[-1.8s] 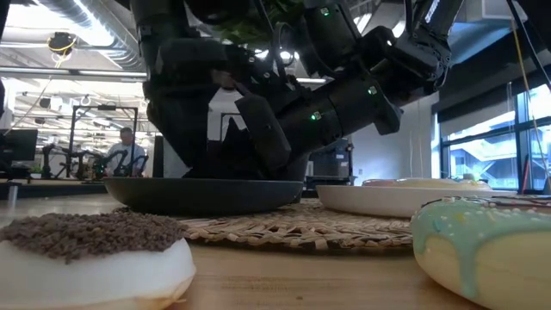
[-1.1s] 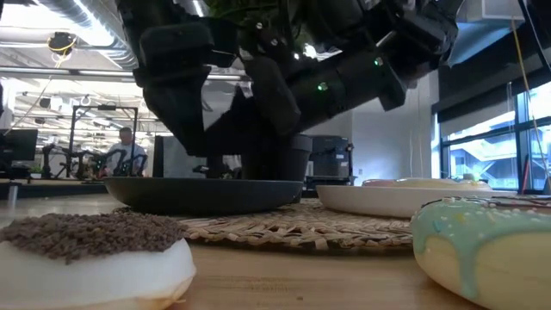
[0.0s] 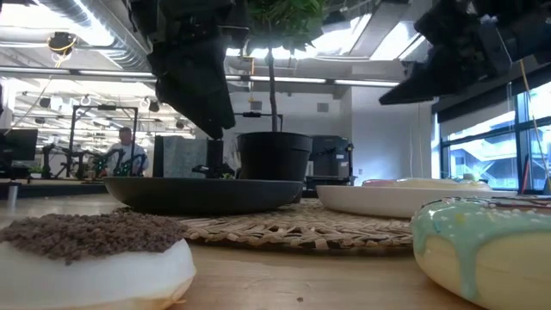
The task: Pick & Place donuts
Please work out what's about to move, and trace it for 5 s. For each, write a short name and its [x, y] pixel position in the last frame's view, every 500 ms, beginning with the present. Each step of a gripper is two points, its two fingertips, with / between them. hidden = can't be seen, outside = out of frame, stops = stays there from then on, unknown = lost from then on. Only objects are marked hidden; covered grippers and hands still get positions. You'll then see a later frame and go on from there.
chocolate donut with drizzle: hidden hidden hidden hidden hidden hidden hidden hidden hidden [171, 62] [230, 32]
robot's left gripper: [221, 137]/[230, 129] [254, 115]/[255, 105] [120, 105]/[105, 98] outside outside outside outside outside outside [41, 112]/[41, 111] outside
robot's right gripper: [386, 100]/[380, 103] [404, 127]/[400, 129] [412, 127]/[409, 132] [413, 121]/[410, 127] [411, 118]/[409, 124] [409, 121]/[407, 127] [409, 124]/[407, 129] [409, 125]/[407, 130] [409, 125]/[407, 130] [388, 81]/[387, 89] [360, 55]/[357, 65]

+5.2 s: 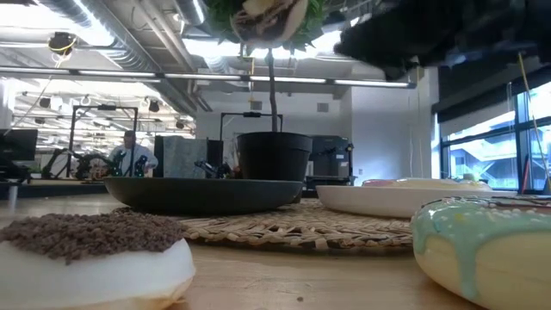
chocolate donut with drizzle: [269, 11] [269, 13] [271, 13] [274, 15] [275, 17] [288, 25] [319, 64] [350, 133] [358, 159] [354, 157] [351, 155]
robot's left gripper: outside outside outside [250, 1]/[250, 1] [248, 1]/[251, 1] outside outside [252, 7]/[261, 5] stops
robot's right gripper: [338, 30]/[332, 43] [303, 2]/[297, 30] [293, 1]/[298, 31] [294, 4]/[297, 23] [296, 14]/[296, 19] [304, 19]/[305, 24] [358, 69]/[358, 75] [380, 131]/[380, 135] [373, 143]/[374, 147] [364, 142]/[366, 146] [362, 137]/[365, 141]

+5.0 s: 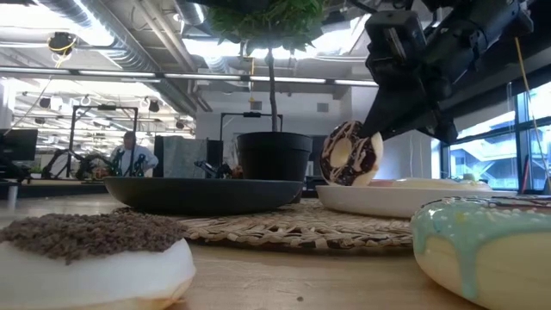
chocolate donut with drizzle: [351, 155] [337, 129] [347, 167] [349, 170] [349, 169] [349, 169] [348, 164] [362, 177] stops
green iced donut with sprinkles: [504, 256] [504, 256] [504, 256] [504, 256] [504, 256] [504, 256] [504, 256] [504, 256] [504, 256] [504, 256] [501, 239]
robot's left gripper: [253, 10]/[263, 7] [255, 12]/[264, 9] [255, 12]/[264, 8] [255, 12]/[264, 8] [257, 14]/[265, 9] [256, 14]/[265, 9] [257, 15]/[266, 10] [258, 16]/[266, 10] [258, 16]/[266, 11] [260, 19]/[268, 14] [262, 23]/[268, 16]
robot's right gripper: [362, 137]/[365, 141] [350, 108]/[353, 114] [358, 156]/[362, 161] [364, 163]/[367, 168] [363, 162]/[367, 167] [362, 161]/[369, 170] [364, 137]/[375, 153] [386, 117]/[394, 133] [446, 17]/[422, 48] [497, 111]/[444, 131] [512, 206]/[449, 204]

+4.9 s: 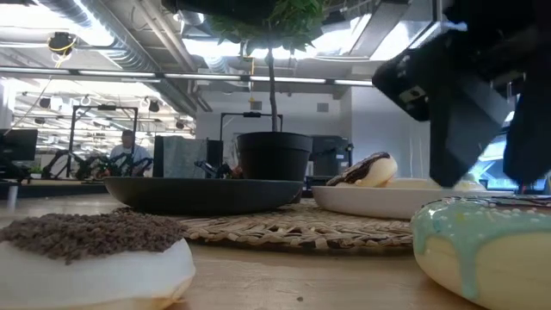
green iced donut with sprinkles: [504, 256] [491, 172] [479, 89] [465, 105] [456, 158] [457, 163] [456, 165] [455, 168] stops
robot's left gripper: [262, 23]/[268, 16] [262, 23]/[268, 16] [262, 23]/[268, 16] [263, 23]/[269, 18] [266, 29]/[273, 25] [267, 29]/[272, 25] [267, 29]/[272, 25] [267, 29]/[273, 25] [267, 31]/[272, 24] [222, 91]/[207, 70] [170, 173]/[130, 168]
robot's right gripper: [507, 177]/[445, 181] [490, 228]/[460, 225] [445, 46]/[442, 48] [438, 121]/[437, 121] [441, 160]/[440, 160] [441, 161]/[441, 162] [442, 161]/[439, 161] [444, 160]/[438, 162] [427, 77]/[420, 83] [427, 81]/[420, 86] [430, 95]/[423, 99]

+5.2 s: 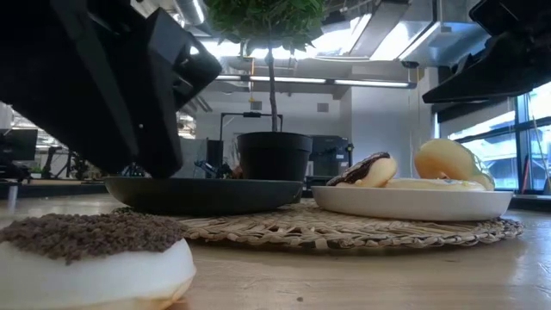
white donut with chocolate crumbs: [90, 268] [87, 265] [116, 229] [247, 118] [245, 157] [243, 174] [241, 180] [235, 181] [231, 183] hidden hidden
robot's left gripper: [169, 173]/[132, 169] [159, 250]/[122, 263] [154, 195]/[148, 196] [254, 118]/[254, 118] [242, 155]/[243, 156] [242, 175]/[243, 176] [242, 176]/[243, 178] [238, 176]/[238, 178] [234, 177]/[235, 179] stops

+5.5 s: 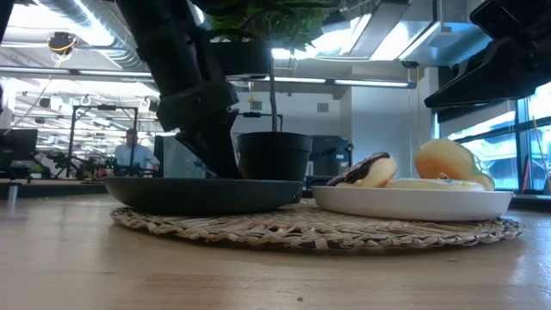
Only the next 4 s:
robot's left gripper: [232, 173]/[235, 181] [233, 144]/[237, 148] outside outside outside outside stops
robot's right gripper: [433, 100]/[425, 103] [436, 94]/[427, 99] [486, 17]/[460, 32] outside outside outside outside outside outside

